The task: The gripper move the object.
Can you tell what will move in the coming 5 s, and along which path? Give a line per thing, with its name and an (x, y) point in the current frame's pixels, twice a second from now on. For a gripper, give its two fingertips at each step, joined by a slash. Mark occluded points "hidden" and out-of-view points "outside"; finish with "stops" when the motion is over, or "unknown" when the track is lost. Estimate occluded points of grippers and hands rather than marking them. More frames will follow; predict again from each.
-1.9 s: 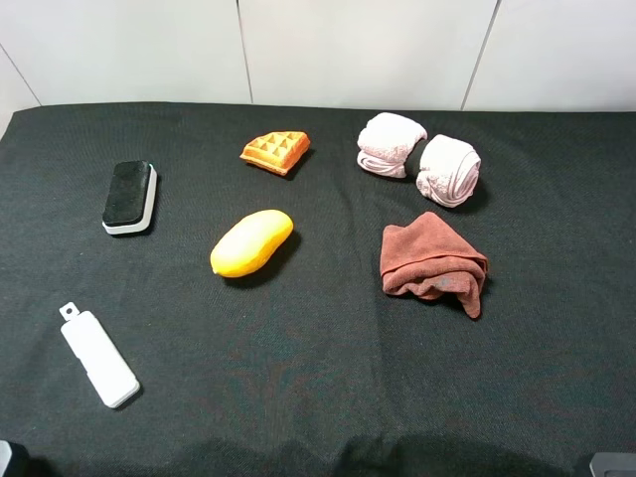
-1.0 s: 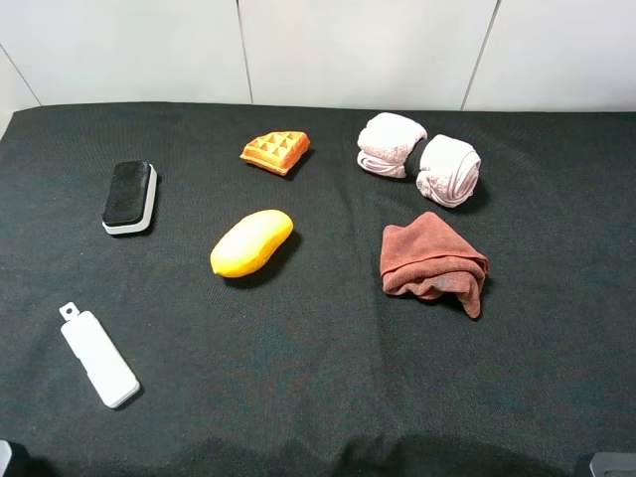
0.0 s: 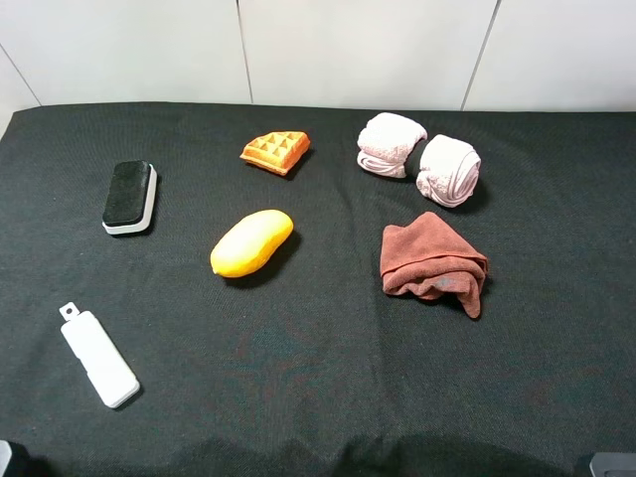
black robot gripper: outside outside outside outside outside outside outside outside (122, 209)/(52, 221) (148, 201)/(80, 208) (191, 194)/(126, 190)

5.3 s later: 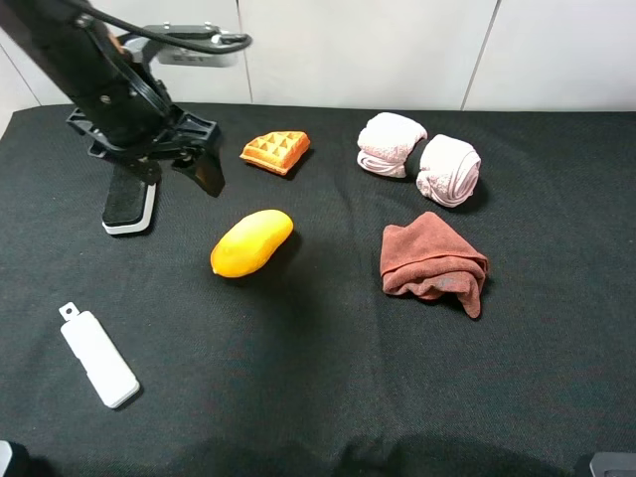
black robot gripper: (217, 196)/(152, 184) (245, 213)/(182, 196) (263, 230)/(204, 210) (267, 245)/(210, 224) (270, 251)/(213, 229) (270, 256)/(216, 235) (273, 259)/(219, 238) (274, 259)/(221, 238) stops

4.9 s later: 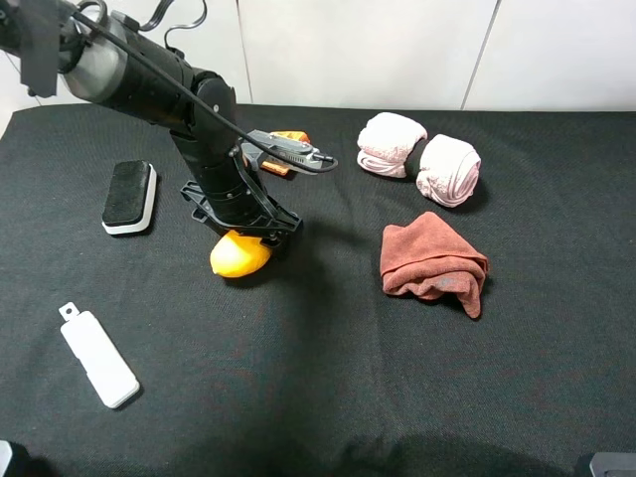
yellow mango: (251, 243) (251, 243) (251, 243) (255, 225) (262, 175) (261, 145) (253, 137) (237, 135) (172, 196) (111, 261) (90, 288)
black robot gripper: (276, 259)/(225, 237) (275, 259)/(226, 238) (273, 257)/(232, 241) (280, 239)/(235, 221) (291, 193)/(240, 174) (291, 165)/(238, 146) (284, 157)/(230, 138) (269, 157)/(214, 137) (210, 216)/(150, 194) (156, 275)/(93, 251) (135, 300)/(75, 274)

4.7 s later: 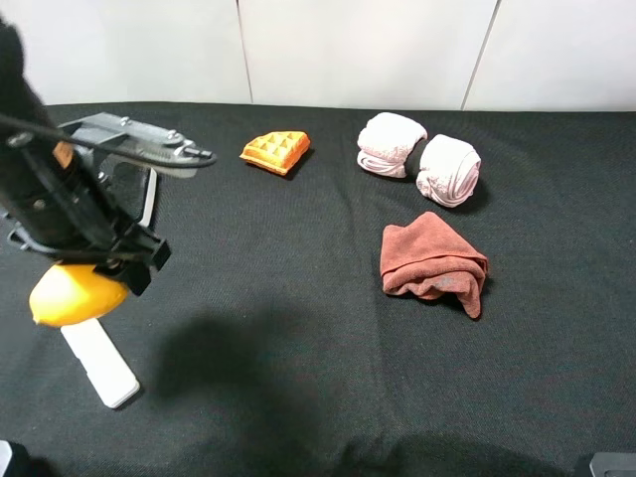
yellow mango: (91, 282) (90, 291) (88, 299) (121, 300) (139, 300) (140, 295) (141, 289) (147, 292) stops
black robot gripper: (139, 294)/(77, 269) (133, 303)/(74, 277) (127, 312)/(72, 284) (155, 312)/(104, 286) (168, 311)/(120, 287) (169, 306)/(122, 282) (170, 300)/(123, 276) (175, 303)/(128, 280) stops

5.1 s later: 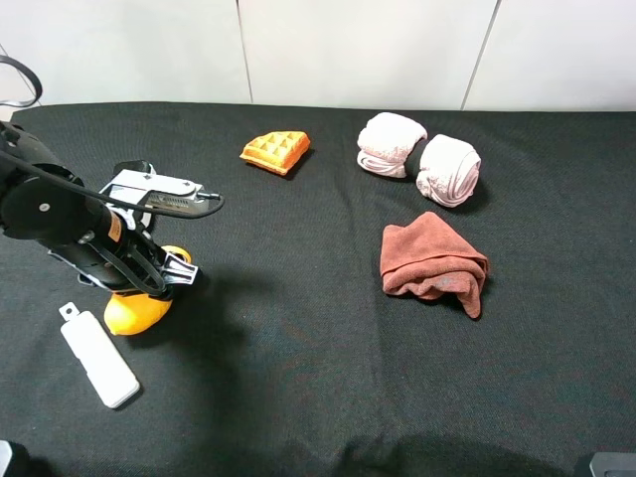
black robot gripper: (174, 301)/(128, 278) (182, 302)/(123, 274) (186, 301)/(120, 272) (184, 289)/(116, 265) (166, 255)/(102, 233) (132, 225)/(99, 171) outside outside outside outside outside

